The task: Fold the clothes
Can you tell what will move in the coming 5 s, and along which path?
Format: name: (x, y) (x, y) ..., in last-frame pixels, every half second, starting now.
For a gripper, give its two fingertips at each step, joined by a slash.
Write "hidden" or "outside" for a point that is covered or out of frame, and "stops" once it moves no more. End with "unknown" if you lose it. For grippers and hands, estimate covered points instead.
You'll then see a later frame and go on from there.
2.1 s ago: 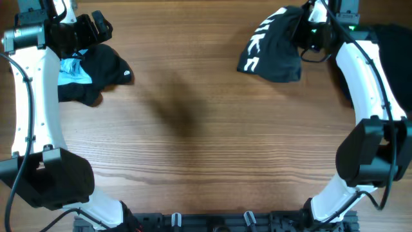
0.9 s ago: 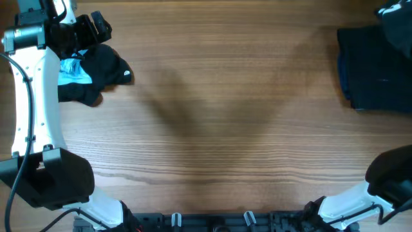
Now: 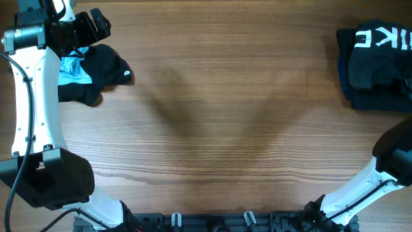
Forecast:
robot's left gripper: (80, 37)/(110, 25) (89, 36)/(119, 25) (90, 35)/(120, 24) (89, 33)/(120, 22) (89, 33)/(120, 22) (88, 30)/(118, 20) (41, 48)/(85, 35) (30, 92)/(79, 76) (38, 108)/(86, 92) (33, 104)/(82, 88) (40, 98)/(93, 95)
robot's right gripper: (401, 67)/(411, 94) (398, 43)/(398, 44) (380, 67)/(380, 67) outside outside outside outside outside outside outside outside

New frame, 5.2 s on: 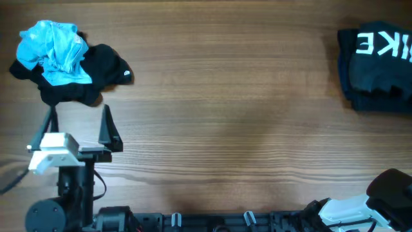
robot's left gripper: (55, 105)/(104, 103) (70, 115)/(114, 114) (86, 116)/(126, 115) (100, 123)/(135, 122) stops
robot's right gripper: outside outside outside outside outside outside outside/(411, 94) outside (375, 56)/outside (329, 103)/(368, 108) (304, 115)/(340, 114)

